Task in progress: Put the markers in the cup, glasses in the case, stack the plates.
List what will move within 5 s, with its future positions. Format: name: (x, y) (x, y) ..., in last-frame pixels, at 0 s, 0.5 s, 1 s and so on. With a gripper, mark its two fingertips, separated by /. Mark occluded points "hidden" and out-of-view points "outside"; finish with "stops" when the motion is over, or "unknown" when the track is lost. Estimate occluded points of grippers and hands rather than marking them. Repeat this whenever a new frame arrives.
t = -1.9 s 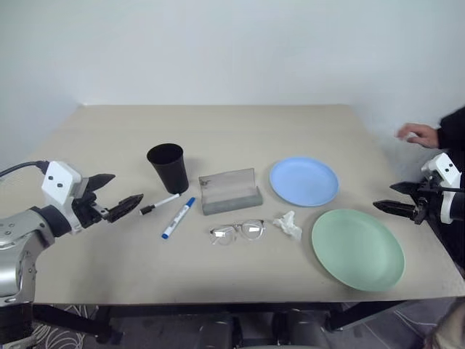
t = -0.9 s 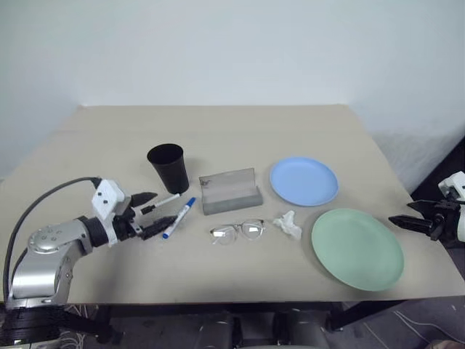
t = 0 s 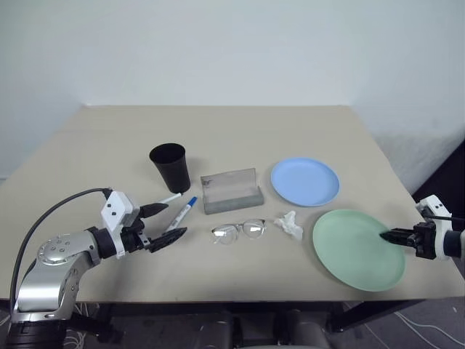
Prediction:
green plate: (358, 250) (361, 202) (314, 169) (307, 178) (303, 179) stops
crumpled white tissue: (288, 225) (288, 225) (288, 225) (288, 225) (288, 225) (289, 225) (294, 209) (307, 155) (311, 162) (315, 168) (316, 169)
left gripper: (169, 205)/(187, 228) (171, 206)/(189, 228) (173, 204)/(192, 226) (174, 203)/(193, 225) (175, 202)/(193, 224) (175, 201)/(194, 222) (177, 199)/(195, 220) (187, 193)/(204, 216) (210, 197)/(220, 220) (232, 201)/(235, 223) (236, 207)/(237, 224)
right gripper: (385, 233)/(379, 235) (391, 192)/(388, 190) (345, 167)/(343, 166) (335, 174)/(330, 174) (315, 187)/(299, 197) (293, 213)/(282, 228) (290, 205)/(286, 210) (303, 150)/(299, 155) (310, 149)/(300, 162) (316, 148)/(301, 169) (318, 149)/(302, 172)

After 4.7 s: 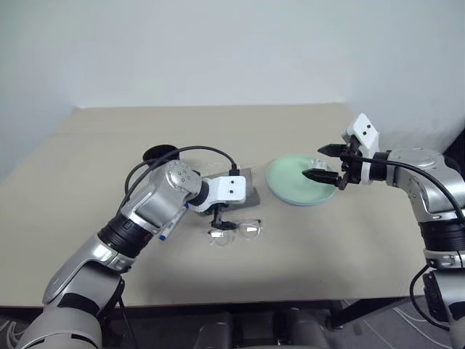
clear-framed glasses: (238, 231) (238, 229) (238, 228) (238, 229) (239, 231) (239, 230) (238, 221) (234, 200) (231, 183) (230, 190) (231, 194)
left gripper: (236, 204)/(237, 226) (237, 210)/(238, 223) (237, 214)/(239, 221) (238, 210)/(240, 224) (239, 206)/(242, 227) (241, 214)/(243, 228) (240, 212)/(241, 217) (234, 190)/(236, 195) (228, 174)/(231, 178) (228, 184)/(231, 190) (232, 164)/(235, 179)

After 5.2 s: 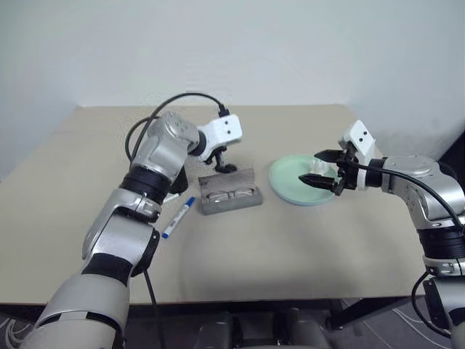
gray glasses case: (230, 192) (230, 192) (232, 201) (232, 201) (232, 201) (232, 201) (232, 201) (232, 201) (235, 203) stops
blue-capped marker: (179, 217) (179, 217) (179, 217) (179, 217) (179, 217) (179, 217) (179, 217) (179, 218) (191, 165) (176, 126) (163, 155)
black cup: (169, 168) (169, 168) (169, 168) (169, 168) (169, 168) (169, 168) (169, 168) (163, 169) (163, 169) (163, 169) (159, 170)
left gripper: (233, 148)/(237, 169) (218, 145)/(224, 161) (225, 172)/(229, 188) (226, 172)/(231, 190) (207, 183)/(217, 201) (189, 194)/(203, 212) (182, 199)/(198, 217) (185, 208)/(190, 212) (199, 156)/(202, 161) (181, 116)/(184, 120) (168, 114)/(186, 125)
right gripper: (314, 155)/(298, 177) (317, 158)/(301, 180) (316, 159)/(300, 180) (314, 159)/(298, 181) (311, 159)/(295, 181) (307, 159)/(292, 182) (306, 159)/(291, 182) (306, 159)/(291, 182) (304, 159)/(290, 181) stops

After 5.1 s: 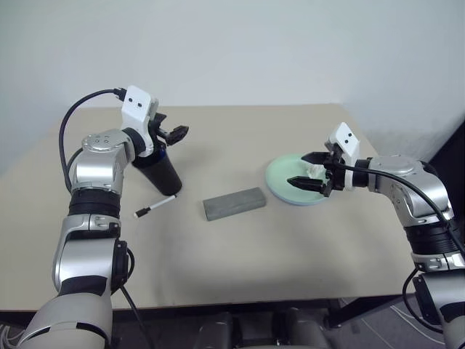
blue-capped marker: (161, 164) (165, 169) (169, 173) (169, 173) (166, 170) (166, 173) (169, 173) (171, 172) (171, 172) (171, 172) hidden
black-capped marker: (155, 207) (156, 206) (157, 205) (157, 205) (154, 205) (157, 219) (158, 231) (158, 235) (156, 235) (158, 234) (188, 188)
left gripper: (166, 116)/(188, 128) (159, 143)/(179, 159) (151, 171)/(169, 190) (151, 191)/(164, 208) (153, 201)/(158, 207) (156, 216)/(159, 221) (157, 227)/(161, 238) (170, 222)/(174, 240) (176, 221)/(178, 238) (171, 225)/(174, 232) (197, 178)/(198, 183)

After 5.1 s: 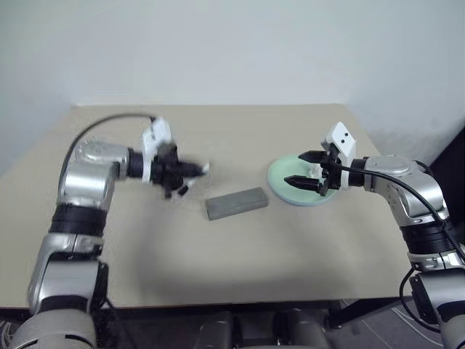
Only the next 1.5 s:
black-capped marker: (194, 179) (167, 107) (159, 121) (170, 168)
left gripper: (202, 169)/(203, 174) (166, 92)/(171, 95) (158, 105)/(162, 107) (145, 110)/(176, 122)

